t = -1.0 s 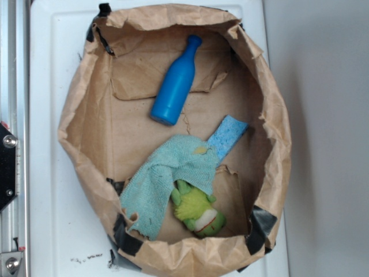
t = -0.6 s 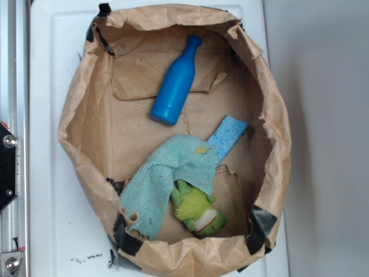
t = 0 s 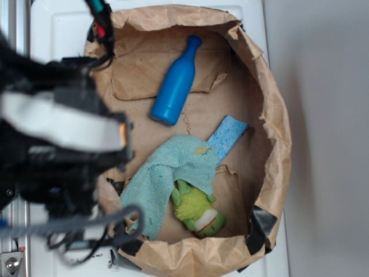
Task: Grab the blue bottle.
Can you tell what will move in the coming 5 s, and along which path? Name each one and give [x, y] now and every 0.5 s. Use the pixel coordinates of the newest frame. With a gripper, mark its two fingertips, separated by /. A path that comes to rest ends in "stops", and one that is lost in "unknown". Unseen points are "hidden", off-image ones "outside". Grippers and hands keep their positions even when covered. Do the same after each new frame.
blue plastic bottle: [176, 82] [176, 82] [176, 82] [176, 82] [176, 82] [173, 81] [168, 74] [169, 75] [167, 73] hidden hidden
black robot gripper: [49, 130]/[65, 193] [117, 95]/[142, 143] [156, 77]/[182, 115] [161, 75]/[187, 108] [157, 88]/[185, 117] [157, 94]/[168, 104] [153, 84]/[159, 89] [150, 81]/[168, 99] [145, 76]/[175, 106] [147, 81]/[173, 106] [150, 86]/[172, 106]

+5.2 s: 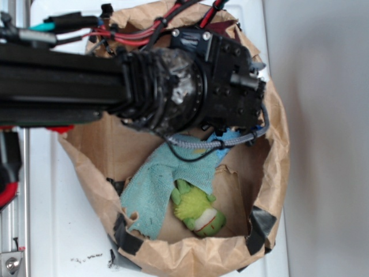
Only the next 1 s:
black robot gripper: [151, 88]/[172, 106] [145, 88]/[165, 106] [145, 106]/[167, 127]

